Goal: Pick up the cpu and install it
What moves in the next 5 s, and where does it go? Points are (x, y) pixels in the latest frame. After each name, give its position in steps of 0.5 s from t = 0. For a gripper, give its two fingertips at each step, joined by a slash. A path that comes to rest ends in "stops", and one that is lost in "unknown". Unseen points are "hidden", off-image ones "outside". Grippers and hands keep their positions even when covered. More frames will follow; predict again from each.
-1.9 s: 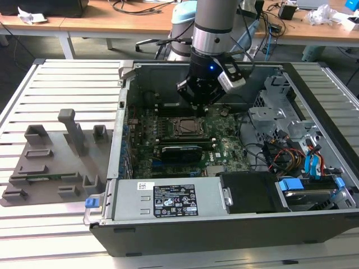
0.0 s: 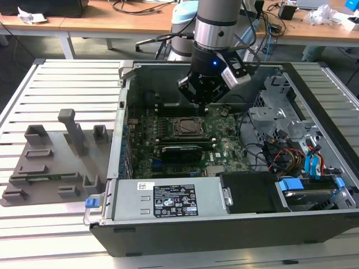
gripper: (200, 115)/(199, 115) (200, 116)/(200, 116) (200, 118)/(200, 118) (200, 118)/(200, 118) (199, 114)/(199, 114) (199, 121)/(199, 121) (197, 125)/(196, 125) (195, 129)/(195, 129) (195, 131)/(194, 131) stops

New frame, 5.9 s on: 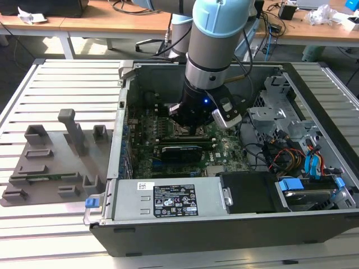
gripper: (191, 133)/(191, 133) (190, 134)/(190, 135) (188, 136)/(188, 136) (186, 137)/(185, 137) (181, 137)/(181, 137) (178, 138)/(178, 138) (175, 138)/(175, 138) (172, 139)/(171, 139) (171, 137)/(171, 137) (171, 135)/(171, 135) (172, 134)/(172, 134)

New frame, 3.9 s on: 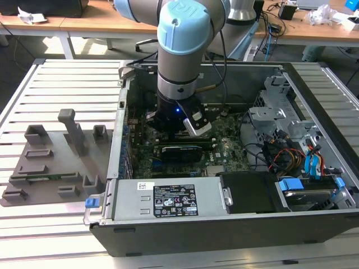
gripper: (171, 138)/(171, 138) (171, 136)/(171, 136) (172, 135)/(172, 135) (172, 129)/(172, 129) (172, 122)/(172, 122) (172, 122)/(172, 122) (184, 122)/(184, 122) (187, 125)/(187, 125) (188, 132)/(188, 132) stops

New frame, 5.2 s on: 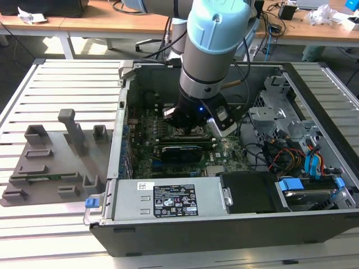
gripper: (187, 133)/(186, 133) (182, 134)/(182, 134) (178, 136)/(178, 136) (175, 137)/(175, 137) (174, 137)/(174, 137) (173, 136)/(173, 136) (172, 135)/(171, 135) (172, 135)/(171, 135) (172, 135)/(171, 135) (172, 131)/(172, 131) (177, 129)/(176, 129)

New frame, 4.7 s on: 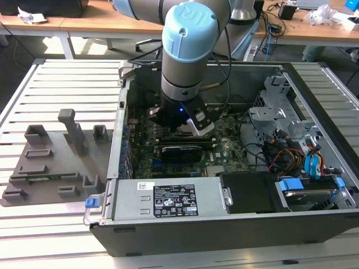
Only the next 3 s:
gripper: (174, 130)/(174, 130) (178, 129)/(178, 129) (181, 132)/(180, 132) (183, 133)/(183, 133) (186, 132)/(186, 132) (188, 131)/(188, 131) (189, 125)/(189, 125)

